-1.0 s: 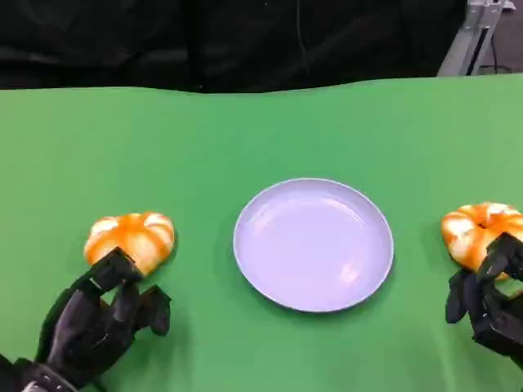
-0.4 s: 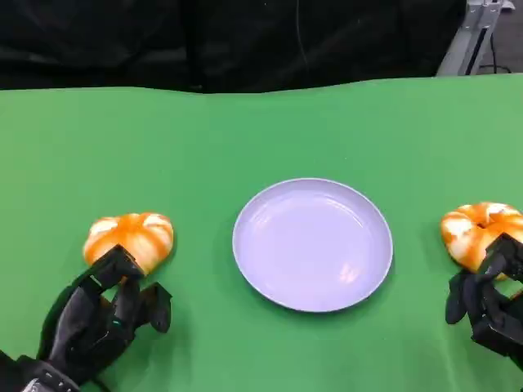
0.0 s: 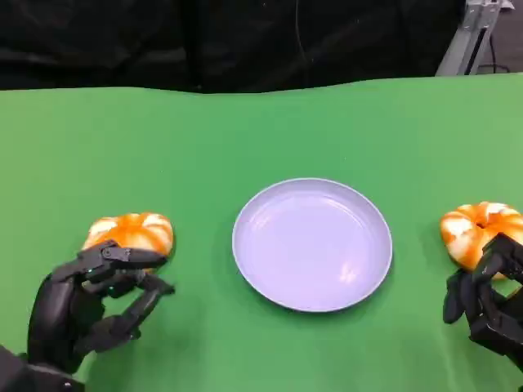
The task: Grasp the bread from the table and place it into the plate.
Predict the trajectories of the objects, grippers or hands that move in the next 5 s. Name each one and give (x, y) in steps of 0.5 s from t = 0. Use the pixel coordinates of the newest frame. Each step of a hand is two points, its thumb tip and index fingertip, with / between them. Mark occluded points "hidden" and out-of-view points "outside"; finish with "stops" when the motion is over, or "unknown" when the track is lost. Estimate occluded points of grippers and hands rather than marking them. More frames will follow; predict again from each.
orange croissant bread: (129, 246) (129, 246) (129, 246) (129, 246) (129, 246) (132, 242) (136, 239) (172, 207) (249, 188) (299, 205) (310, 225)
left robot hand: (137, 333)/(166, 260) (157, 302)/(167, 209) (142, 275)/(161, 176) (125, 279)/(159, 209) (119, 282)/(153, 219) (125, 273)/(155, 220) (143, 268)/(154, 227) (180, 238)/(188, 198) (249, 220)/(266, 178) (296, 234)/(314, 194) (298, 237)/(324, 184)
right robot hand: (449, 320)/(479, 278) (448, 315)/(476, 274) (453, 312)/(481, 270) stops

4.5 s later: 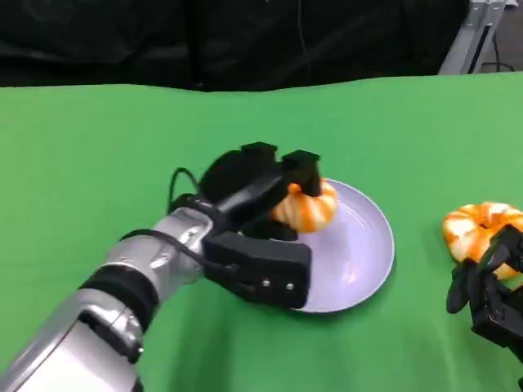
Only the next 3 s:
orange croissant bread: (299, 205) (310, 225) (321, 246) (330, 262) stops
left robot hand: (296, 234)/(314, 194) (298, 237)/(324, 184) (299, 240)/(334, 173) (292, 247)/(329, 171) (246, 273)/(265, 203) (200, 300)/(201, 234) (163, 321)/(150, 259)

